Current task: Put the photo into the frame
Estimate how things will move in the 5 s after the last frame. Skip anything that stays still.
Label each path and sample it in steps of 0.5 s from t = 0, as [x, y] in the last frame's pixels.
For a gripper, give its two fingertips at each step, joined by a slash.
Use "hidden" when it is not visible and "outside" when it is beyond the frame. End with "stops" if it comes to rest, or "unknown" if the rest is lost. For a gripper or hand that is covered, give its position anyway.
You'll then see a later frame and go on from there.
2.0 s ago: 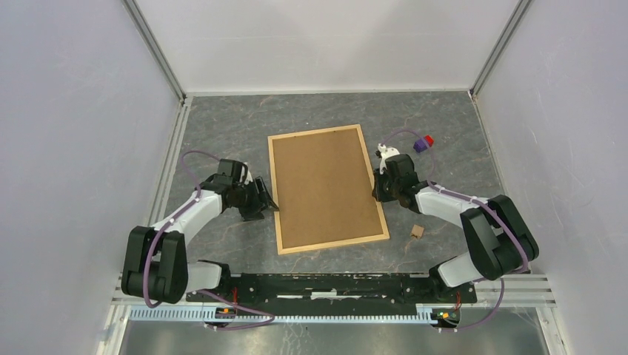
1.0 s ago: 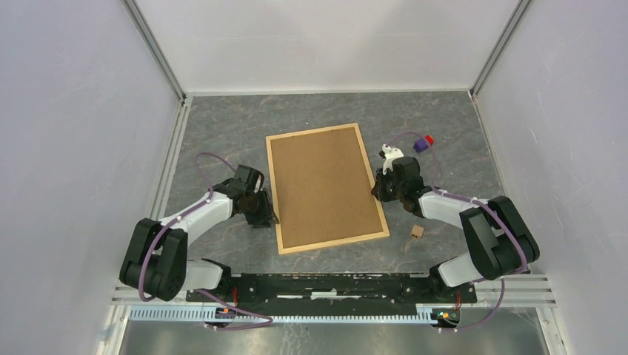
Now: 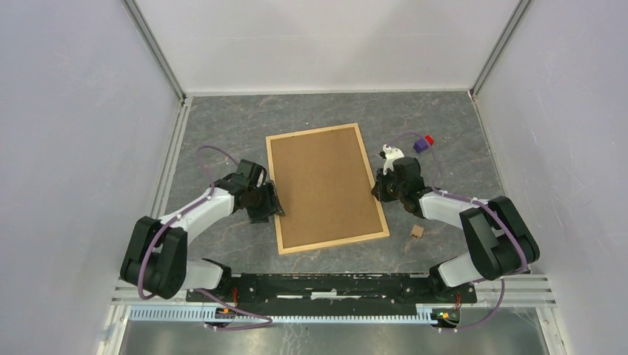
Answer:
robot's left gripper: [269, 219]/[284, 214] [271, 223]/[278, 220] [272, 222]/[278, 220] [275, 221]/[278, 220] [274, 221]/[277, 220] [275, 222]/[279, 222] [273, 220]/[288, 219] [270, 201]/[280, 198] [263, 193]/[267, 191] [266, 188]/[270, 185] [266, 187]/[269, 186]

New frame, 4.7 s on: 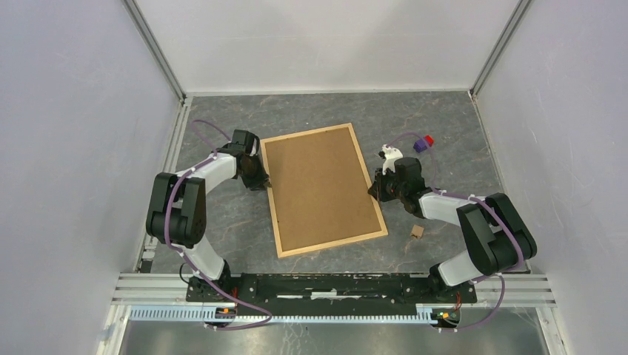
robot's left gripper: [266, 188]/[270, 185] [265, 188]/[269, 186] [267, 189]/[271, 187] [268, 189]/[273, 188] [268, 188]/[279, 186] [255, 157]/[262, 153] [257, 159]/[263, 156] [259, 161]/[265, 158] [259, 160]/[266, 157] [258, 160]/[268, 155] [255, 158]/[262, 154]

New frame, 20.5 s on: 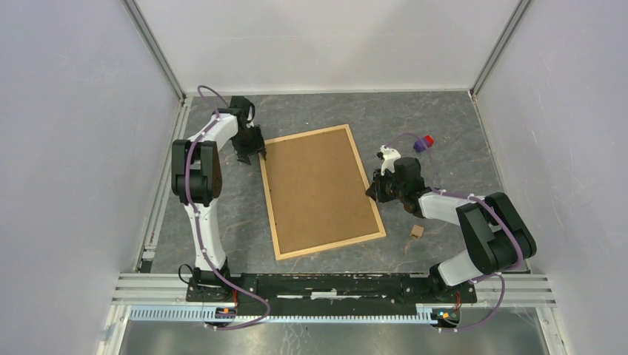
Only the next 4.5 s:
wooden picture frame: [317, 190] [317, 190] [317, 191] [319, 194] [323, 194] [328, 193] [331, 192] [330, 193] stops
robot's left gripper: [251, 163]/[265, 159] [254, 163]/[270, 158] [253, 180]/[273, 172] [264, 205]/[279, 199] [274, 210]/[280, 207] [279, 210]/[283, 209] [284, 210]/[287, 208] [283, 211]/[287, 209] [276, 210]/[281, 208] [275, 210]/[279, 208]
robot's right gripper: [367, 192]/[369, 192] [367, 193]/[369, 192] [366, 196]/[371, 194] [370, 202]/[379, 199] [367, 197]/[380, 193] [366, 195]/[381, 190] [379, 204]/[401, 197] [366, 196]/[383, 191] [384, 202]/[395, 200] [386, 212]/[391, 211]

